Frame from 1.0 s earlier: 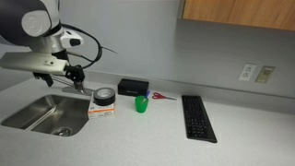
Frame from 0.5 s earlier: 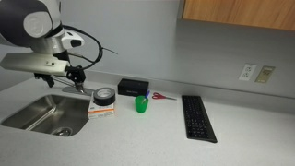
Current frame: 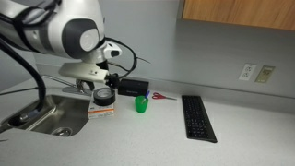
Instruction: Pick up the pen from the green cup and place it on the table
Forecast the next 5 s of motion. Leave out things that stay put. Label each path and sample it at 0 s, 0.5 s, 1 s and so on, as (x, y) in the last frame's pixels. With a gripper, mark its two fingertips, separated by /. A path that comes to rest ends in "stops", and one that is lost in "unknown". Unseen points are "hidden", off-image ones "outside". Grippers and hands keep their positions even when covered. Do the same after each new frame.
blue-capped pen: (145, 100) (145, 100) (145, 100) (145, 100) (145, 100) (144, 100) (145, 100) (145, 100) (144, 97) (136, 94) (115, 113)
gripper: (113, 93)/(94, 89) (138, 97)/(122, 92) (138, 97)/(123, 91) (145, 97)/(131, 91) (154, 98)/(141, 92) (154, 97)/(142, 91) (150, 97)/(141, 92) (149, 94)/(146, 93) (150, 90)/(149, 90) (141, 81)/(139, 80) (123, 100)/(121, 99)

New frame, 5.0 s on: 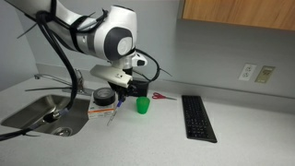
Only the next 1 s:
blue-capped pen: (115, 113) (121, 130) (124, 130)
gripper: (123, 100)/(121, 99) (129, 118)/(126, 117) (133, 119)/(128, 118)

